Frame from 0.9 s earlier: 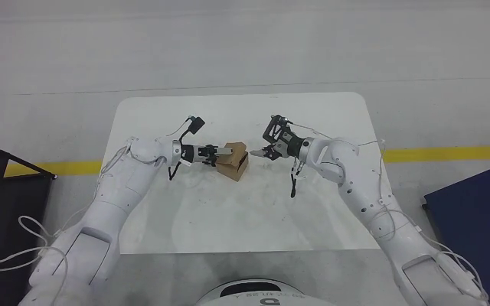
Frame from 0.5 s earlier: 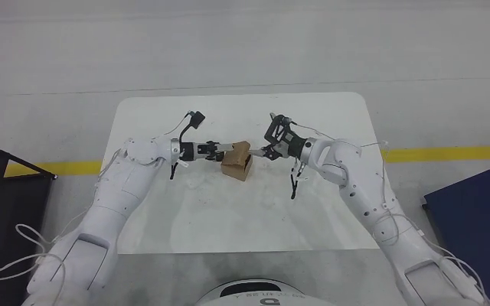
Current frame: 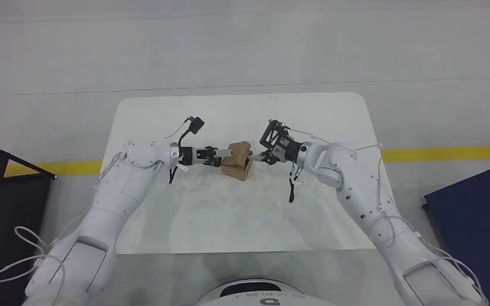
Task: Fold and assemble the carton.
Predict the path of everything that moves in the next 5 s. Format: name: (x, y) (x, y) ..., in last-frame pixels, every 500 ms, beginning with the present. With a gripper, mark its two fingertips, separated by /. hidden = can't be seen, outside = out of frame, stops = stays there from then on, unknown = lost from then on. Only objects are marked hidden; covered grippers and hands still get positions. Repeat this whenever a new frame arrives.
right gripper: (248, 156)/(249, 158) (243, 156)/(244, 158) (243, 158)/(244, 159) (245, 158)/(245, 160) (247, 159)/(248, 161) (246, 159)/(247, 161) (244, 160)/(245, 162) (244, 159)/(245, 162) (244, 156)/(245, 159) (245, 154)/(246, 156) (247, 146)/(248, 149)

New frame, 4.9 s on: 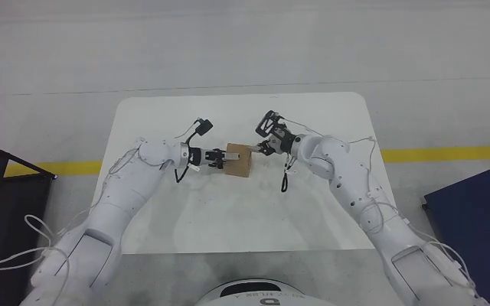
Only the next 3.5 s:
left gripper: (240, 157)/(237, 160) (200, 130)/(200, 133) (185, 119)/(185, 122) stops
right gripper: (248, 147)/(249, 149) (243, 143)/(243, 146) (236, 144)/(237, 148) (233, 148)/(234, 151) (236, 151)/(237, 155) (241, 154)/(242, 157) (247, 155)/(247, 158) (256, 151)/(256, 153)

